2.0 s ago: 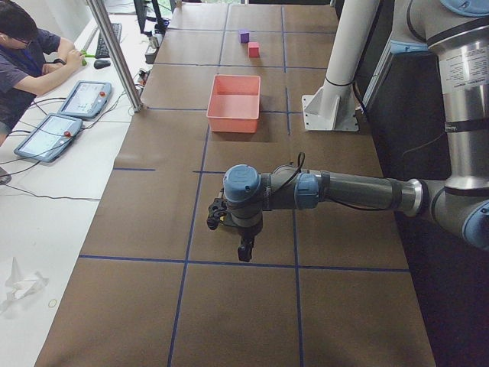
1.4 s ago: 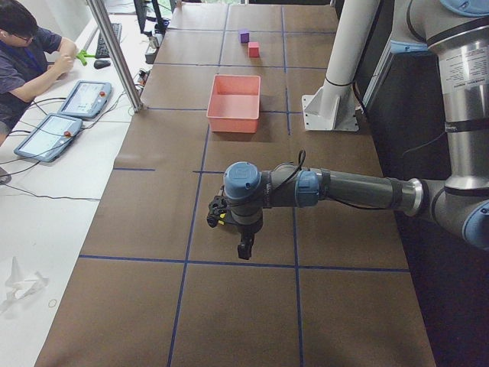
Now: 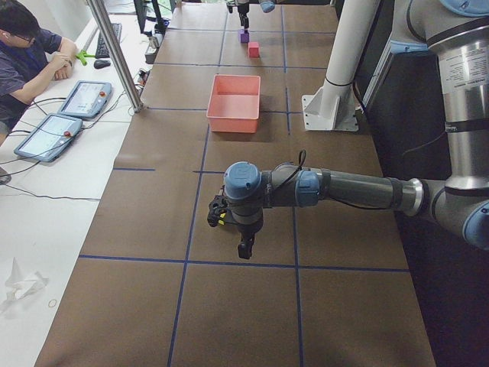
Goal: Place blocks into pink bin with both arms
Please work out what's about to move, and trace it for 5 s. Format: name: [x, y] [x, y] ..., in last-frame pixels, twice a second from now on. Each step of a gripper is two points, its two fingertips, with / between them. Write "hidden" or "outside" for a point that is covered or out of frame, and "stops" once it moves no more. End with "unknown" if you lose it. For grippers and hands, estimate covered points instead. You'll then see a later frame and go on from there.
purple block: [244, 36] [243, 36] [242, 35] [239, 38] [237, 43] [236, 68] [236, 95] [235, 106] stops
robot's left gripper: [248, 254]/[256, 228] [249, 255]/[256, 229] [249, 255]/[256, 228] [247, 253]/[255, 227] [233, 240]/[243, 216] [215, 224]/[228, 201] [215, 213]/[227, 192] [217, 217]/[228, 197] [218, 220]/[227, 200] [218, 218]/[227, 200] [217, 222]/[226, 204]
robot's right gripper: [248, 35]/[244, 28] [247, 40]/[243, 33] [244, 40]/[241, 35] [239, 34]/[238, 30] [236, 47]/[237, 42] [239, 74]/[243, 68] [242, 95]/[246, 88] [237, 89]/[243, 80] [238, 82]/[243, 74] stops

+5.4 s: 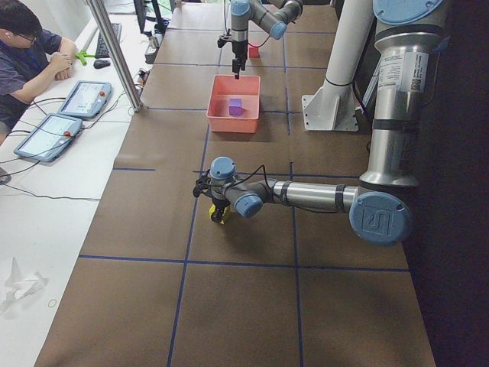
yellow block: [219, 213] [203, 197] [203, 171] [212, 141] [222, 110] [236, 95] [242, 105] [248, 116] stops
robot's left gripper: [219, 221]/[225, 209] [206, 207]/[212, 196] [190, 182]/[196, 171] [200, 144]/[204, 133] [224, 119]/[225, 110] [239, 104]/[239, 95] [241, 105]/[242, 91] [242, 105]/[242, 91] [242, 105]/[242, 92] [243, 107]/[243, 94] [243, 111]/[245, 97]
robot's right gripper: [238, 80]/[244, 72] [237, 79]/[243, 71] [240, 71]/[244, 64] [244, 59]/[244, 51] [245, 45]/[243, 36] [250, 39]/[247, 31] [253, 39]/[251, 31] [252, 45]/[251, 37] [256, 51]/[254, 43] [258, 55]/[257, 49] [254, 57]/[253, 52]

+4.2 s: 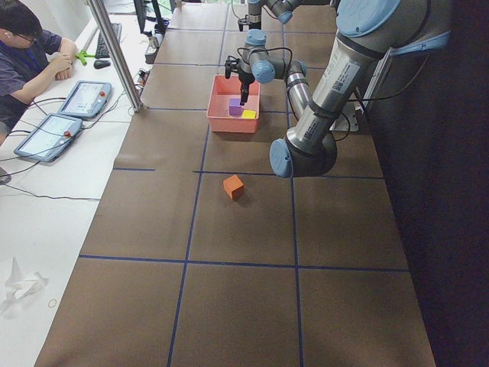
pink-red block: hidden hidden hidden [239, 60] [238, 73] [241, 87] [243, 99] stops
robot's left gripper: [242, 106]/[242, 92] [243, 108]/[243, 95] [243, 115]/[247, 102] [236, 132]/[245, 120] [227, 154]/[239, 141] [224, 166]/[239, 154] [220, 182]/[236, 171] [225, 186]/[241, 174] [227, 190]/[242, 178] [227, 194]/[242, 181] [229, 190]/[238, 182]
robot's right gripper: [257, 53]/[255, 45] [257, 56]/[256, 51] [250, 59]/[249, 54] [243, 64]/[243, 58] [242, 76]/[244, 70] [243, 90]/[247, 80] stops

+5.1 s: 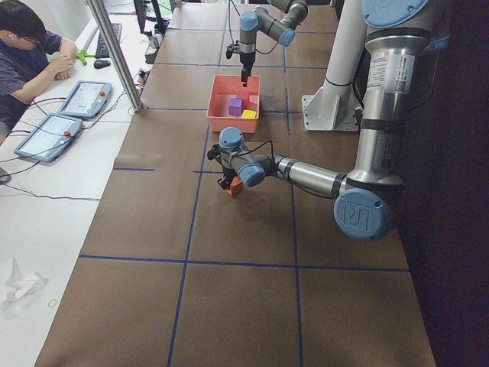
orange block: [232, 184] [225, 159] [231, 124] [234, 103] [229, 113] hidden hidden [221, 114] stops
robot's left gripper: [228, 189]/[238, 181] [221, 164]/[228, 156] [224, 120]/[228, 111] [238, 103]/[239, 94] [237, 108]/[240, 94] [225, 128]/[234, 115] [206, 166]/[220, 150] [205, 220]/[219, 198] [227, 255]/[236, 227] [239, 266]/[247, 238] [241, 278]/[250, 250]
robot's right gripper: [246, 88]/[250, 78] [246, 86]/[250, 76] [245, 81]/[248, 72] [244, 81]/[247, 71] [244, 79]/[247, 70] [241, 65]/[243, 56] [241, 35]/[239, 27] [250, 10]/[246, 4] [262, 1]/outside [265, 1]/outside [265, 1]/outside

